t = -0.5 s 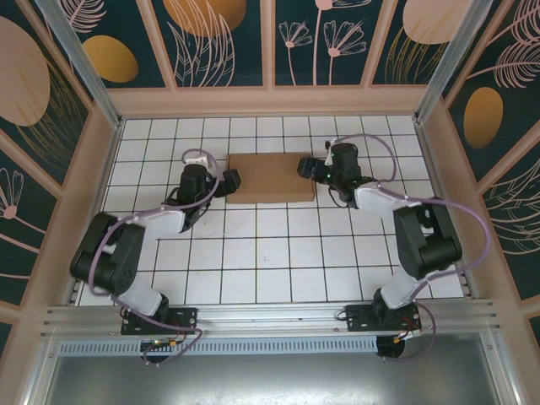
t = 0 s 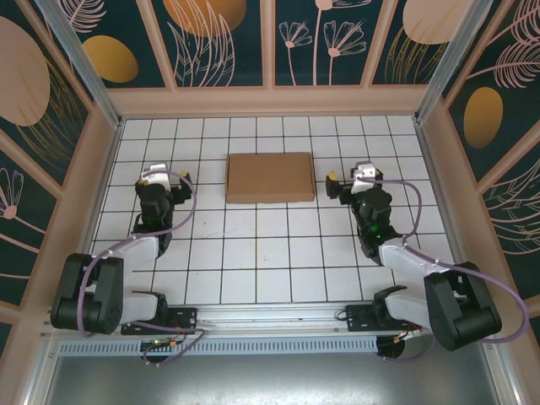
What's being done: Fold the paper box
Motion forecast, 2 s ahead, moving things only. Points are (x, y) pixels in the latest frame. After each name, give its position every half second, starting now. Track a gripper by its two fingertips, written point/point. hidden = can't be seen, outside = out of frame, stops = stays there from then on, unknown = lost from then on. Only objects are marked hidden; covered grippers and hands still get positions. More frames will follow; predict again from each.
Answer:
robot's left gripper: (151, 177)/(182, 173) (143, 189)/(173, 184) (146, 184)/(176, 180) stops
robot's right gripper: (334, 172)/(365, 168) (366, 192)/(395, 197) (365, 179)/(393, 183) stops

